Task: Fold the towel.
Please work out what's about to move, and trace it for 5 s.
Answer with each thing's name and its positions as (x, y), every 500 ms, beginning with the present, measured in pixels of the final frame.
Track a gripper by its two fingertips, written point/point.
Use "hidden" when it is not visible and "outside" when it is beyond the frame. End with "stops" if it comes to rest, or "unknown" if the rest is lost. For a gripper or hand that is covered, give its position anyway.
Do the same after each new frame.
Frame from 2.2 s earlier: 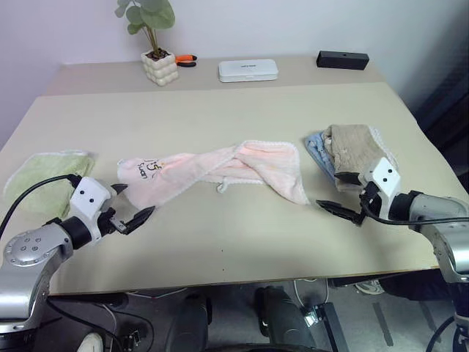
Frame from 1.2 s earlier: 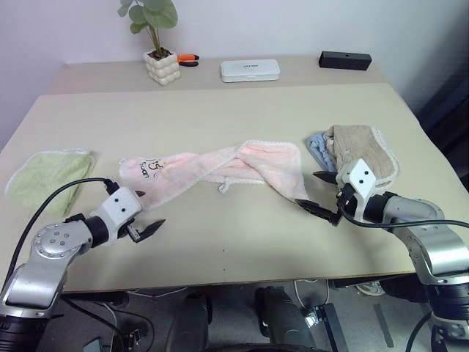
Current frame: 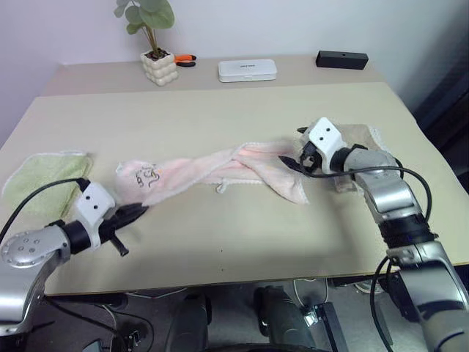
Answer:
pink towel: (213, 172) (209, 179) (201, 170) (190, 105) (185, 109) (188, 179) (191, 186) (192, 184) (190, 183) (192, 183) (194, 182)
left gripper: (145, 204)/(149, 207) (141, 225)/(145, 228) (128, 213)/(133, 216) (85, 100)/(90, 102) (69, 95)/(73, 97) (85, 192)/(87, 195) (91, 188)/(94, 191) (102, 175)/(108, 180) (80, 157)/(104, 166) (79, 155)/(111, 168) (142, 178)/(166, 201)
right gripper: (297, 130)/(278, 156) (284, 135)/(269, 155) (274, 130)/(268, 138) (294, 49)/(290, 53) (301, 67)/(299, 70) (298, 172)/(297, 176) (297, 170)/(296, 175) (285, 157)/(282, 164) (305, 151)/(291, 171) (303, 182)/(283, 199) (283, 190)/(275, 199)

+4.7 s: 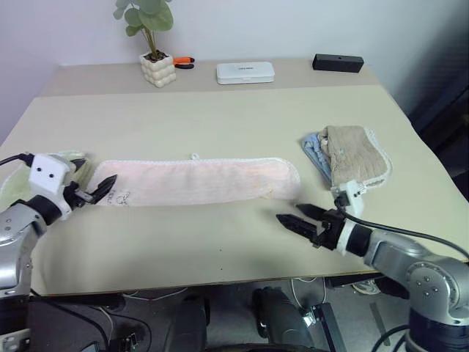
pink towel: (193, 183) (194, 182) (198, 181) (216, 182) (208, 186) (205, 187) (205, 186) (203, 188) (202, 188) (200, 187) (196, 182)
left gripper: (86, 159)/(117, 175) (179, 191)/(198, 218) (203, 205)/(219, 235) (207, 209)/(222, 239) (193, 210)/(210, 237) (188, 211)/(207, 235) (185, 209)/(205, 231) (176, 206)/(193, 224) (162, 192)/(171, 204) (147, 180)/(149, 186) (152, 159)/(154, 163)
right gripper: (295, 205)/(276, 215) (275, 180)/(274, 188) (289, 182)/(290, 187) (290, 169)/(292, 174) (248, 187)/(247, 192) (239, 187)/(237, 191) (242, 179)/(240, 182) (235, 180)/(231, 190) (229, 170)/(224, 197) (225, 164)/(218, 204) (229, 170)/(221, 209)

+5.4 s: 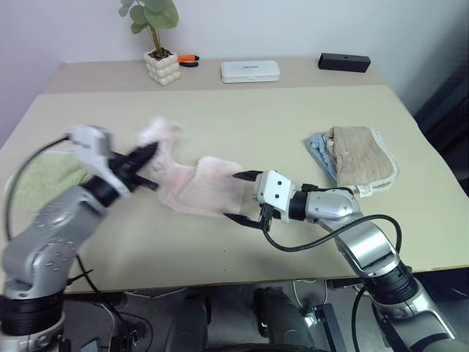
pink towel: (192, 177) (208, 185) (206, 187) (205, 187) (206, 188) (205, 188) (207, 188) (213, 189) (187, 161) (79, 164) (16, 182)
left gripper: (156, 142)/(158, 145) (222, 189)/(226, 192) (208, 187)/(219, 199) (183, 172)/(190, 181) (191, 180)/(193, 182) (184, 177)/(187, 180) (177, 179)/(177, 184) (194, 189)/(192, 195) (172, 166)/(172, 171) (70, 173)/(71, 177) (10, 190)/(12, 195)
right gripper: (232, 175)/(223, 213) (245, 175)/(233, 210) (256, 171)/(243, 204) (253, 164)/(247, 180) (228, 177)/(227, 181) (228, 177)/(222, 189) (234, 167)/(224, 197) (231, 170)/(220, 209) (228, 172)/(218, 212) stops

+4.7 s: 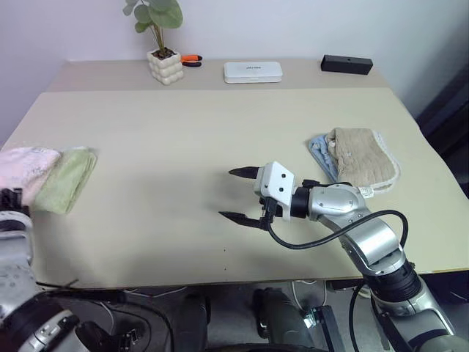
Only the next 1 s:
left gripper: (16, 188)/(17, 193) (7, 191)/(8, 197) (94, 163)/(124, 175)
right gripper: (228, 172)/(218, 212) (228, 175)/(220, 215) (267, 154)/(250, 184)

